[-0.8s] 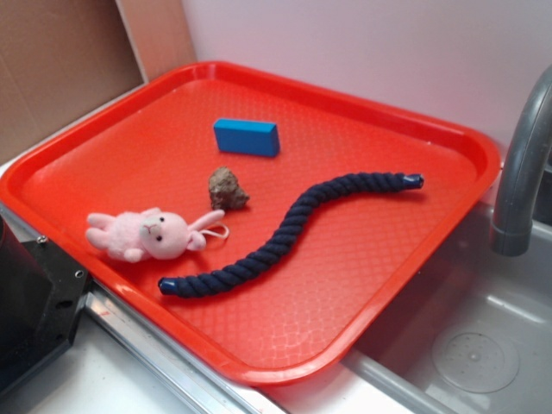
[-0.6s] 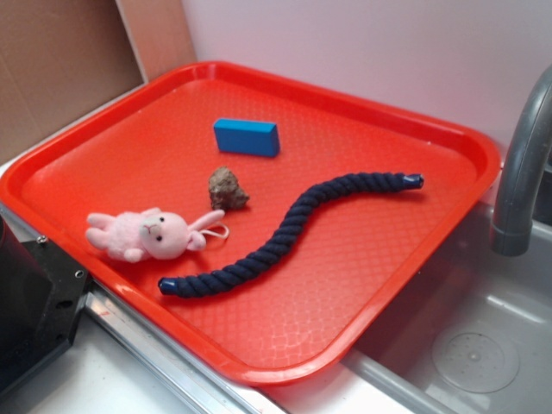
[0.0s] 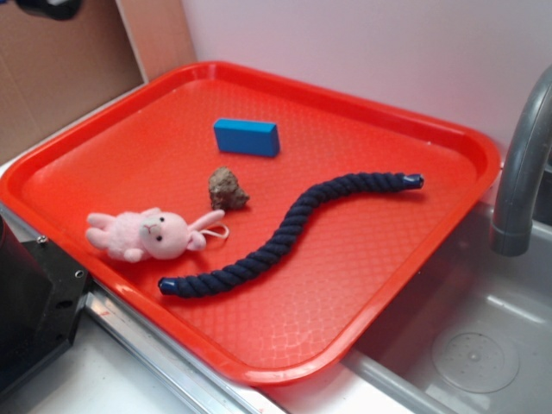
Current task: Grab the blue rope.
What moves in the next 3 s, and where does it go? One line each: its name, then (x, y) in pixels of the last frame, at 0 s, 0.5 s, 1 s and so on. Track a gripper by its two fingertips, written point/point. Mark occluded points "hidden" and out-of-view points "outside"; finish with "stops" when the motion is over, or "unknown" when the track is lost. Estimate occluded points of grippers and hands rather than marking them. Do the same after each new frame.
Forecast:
dark blue rope: (295, 221) (295, 221) (295, 221) (295, 221) (286, 212) (265, 175) (226, 90)
black robot gripper: outside (162, 102)/(240, 120) (214, 173)/(293, 195) (254, 231)/(324, 257) (253, 225)/(303, 244) (234, 177)/(267, 188) (195, 73)/(227, 84)

